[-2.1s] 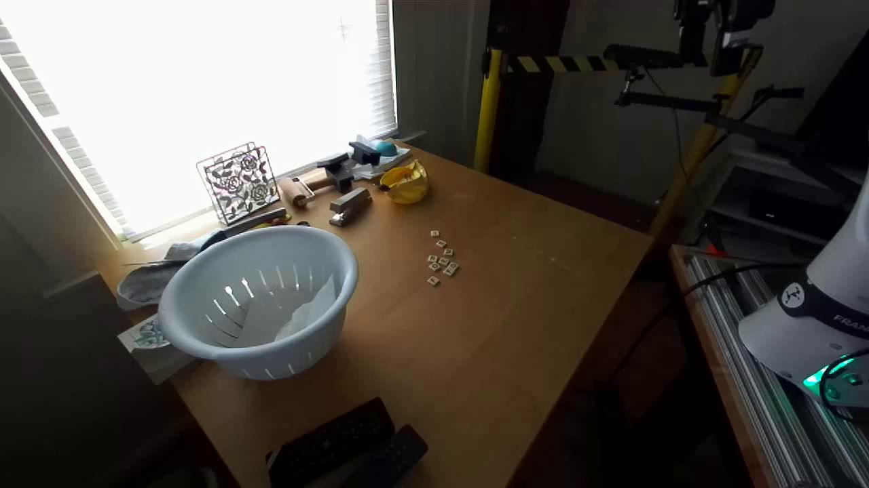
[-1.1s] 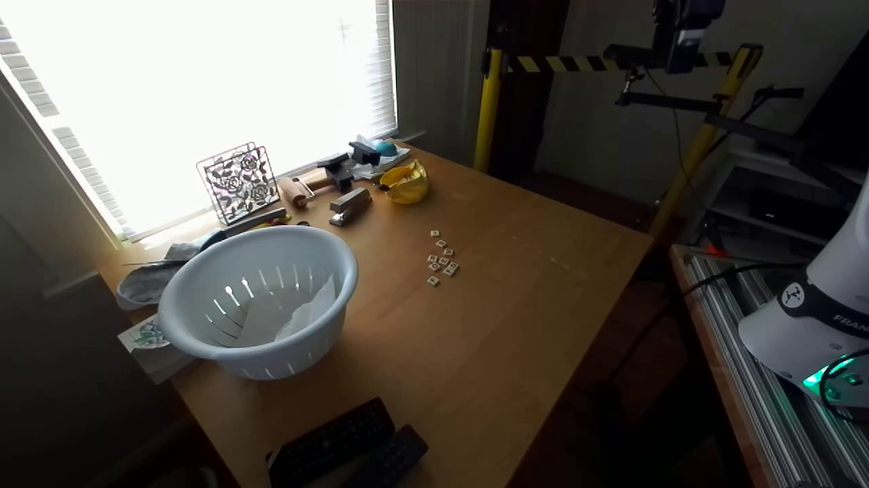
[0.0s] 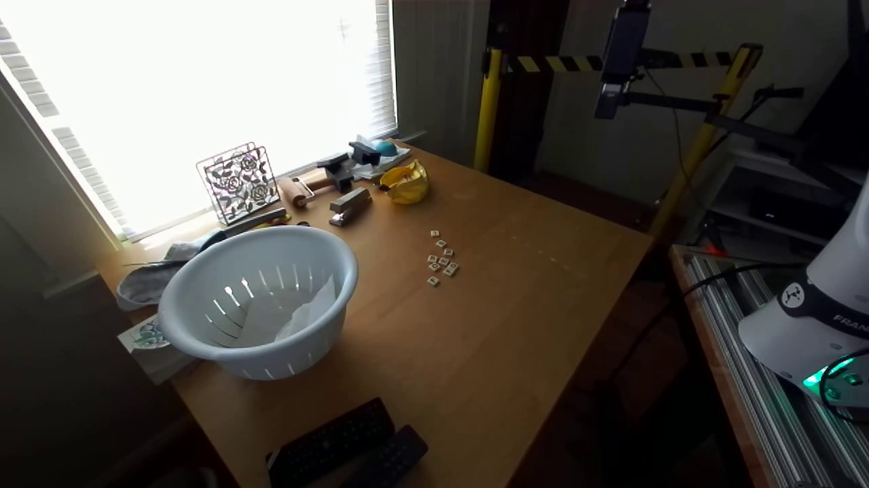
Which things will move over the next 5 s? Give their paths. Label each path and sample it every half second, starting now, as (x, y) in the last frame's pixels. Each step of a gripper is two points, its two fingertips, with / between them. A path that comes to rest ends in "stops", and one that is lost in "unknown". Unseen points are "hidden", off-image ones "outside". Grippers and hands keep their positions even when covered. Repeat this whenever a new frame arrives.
gripper: (607, 96)/(603, 111) (547, 134)/(534, 152) (510, 172)/(494, 193) (504, 176)/(488, 197) (486, 197)/(469, 220) (466, 223)/(450, 246) (451, 245)/(442, 258) (445, 261)/(445, 261) (447, 267)/(447, 267) stops

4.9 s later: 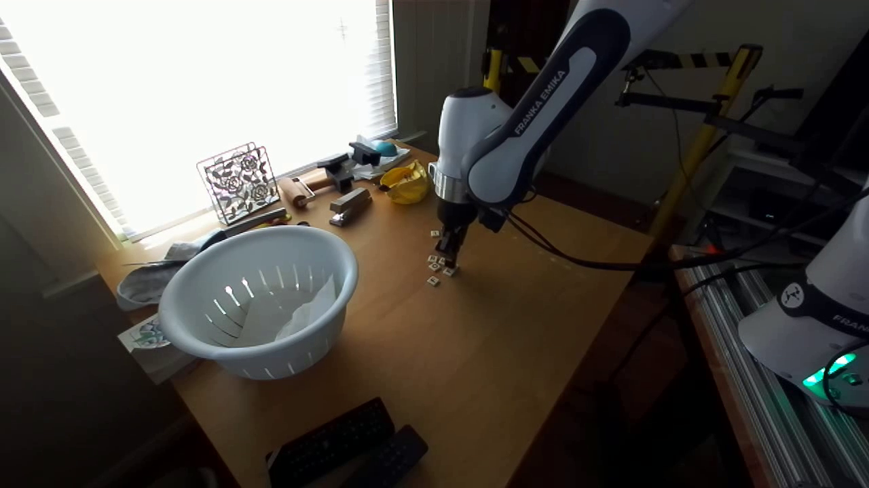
gripper: (450, 265)/(450, 266) (451, 265)/(451, 266) (453, 266)/(453, 266) (456, 266)/(456, 266) (460, 266)/(460, 267) (460, 261)/(460, 261) (452, 249)/(452, 249) (446, 247)/(446, 247) (442, 253)/(442, 254) (440, 259)/(440, 259) (441, 261)/(441, 261)

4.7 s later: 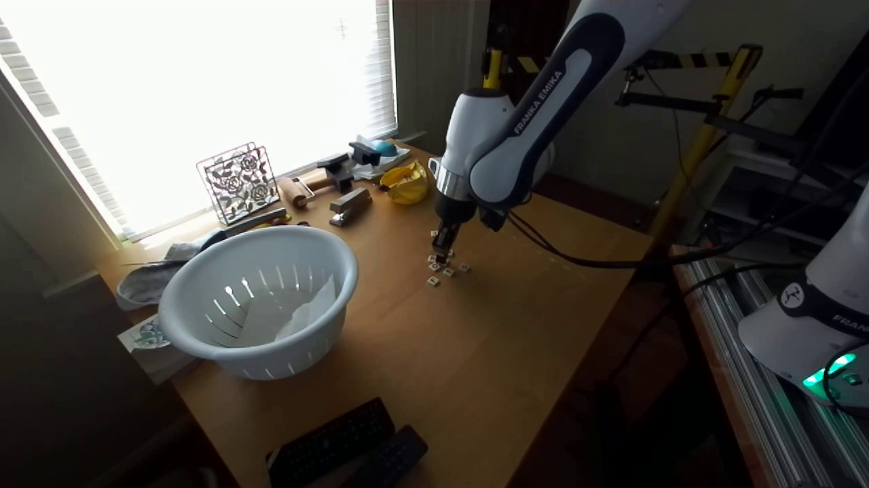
small cream letter tile: (444, 260) (444, 260) (445, 260) (454, 260) (462, 259) (467, 259) (467, 260) stops
gripper: (441, 261)/(441, 261) (442, 260)/(442, 260) (447, 258)/(446, 258) (454, 259)/(454, 259) (464, 260)/(464, 260) (467, 260)/(467, 260) (467, 261)/(467, 261) (465, 264)/(465, 264) stops

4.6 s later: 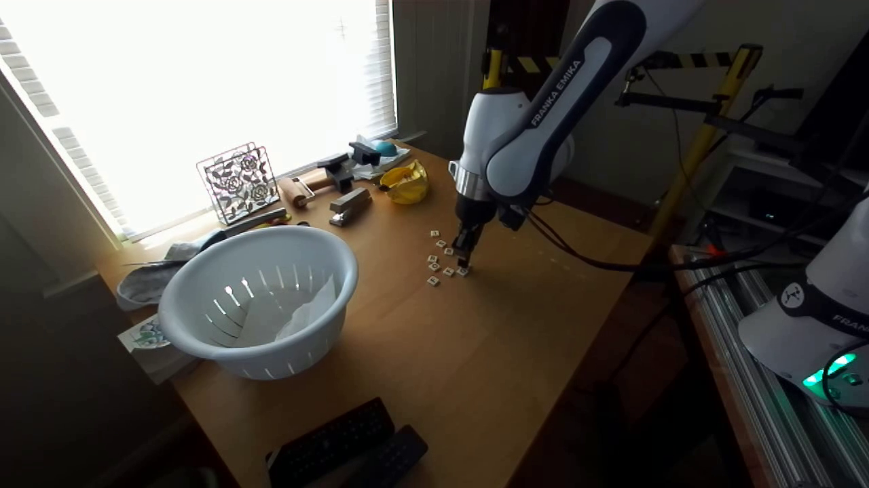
small cream letter tile: (432, 259) (432, 259) (432, 259) (432, 259) (432, 259) (432, 259) (432, 259) (432, 259) (434, 259) (442, 259) (453, 259)
gripper: (463, 265)/(463, 265) (461, 267)/(461, 267) (461, 266)/(461, 266) (454, 254)/(453, 254) (443, 244)/(442, 244) (433, 247)/(433, 247) (430, 255)/(430, 255) (430, 259)/(430, 259) (434, 258)/(434, 258) (441, 260)/(441, 260) (454, 260)/(454, 261)

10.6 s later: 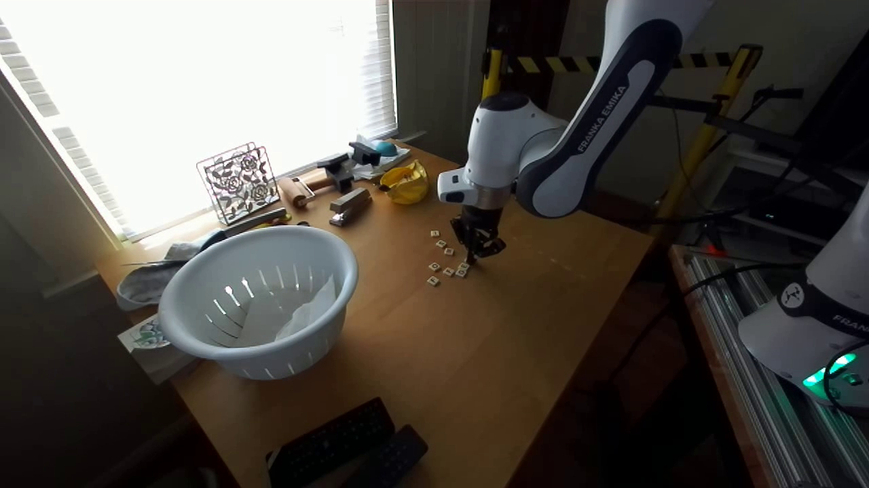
gripper: (471, 262)/(471, 262) (471, 262)/(471, 262) (468, 261)/(469, 261) (471, 257)/(472, 257) (472, 257)/(472, 257) (472, 258)/(472, 259) (471, 260)/(471, 260) (469, 260)/(469, 260) (466, 261)/(466, 261) (464, 257)/(464, 257) (461, 247)/(461, 248)

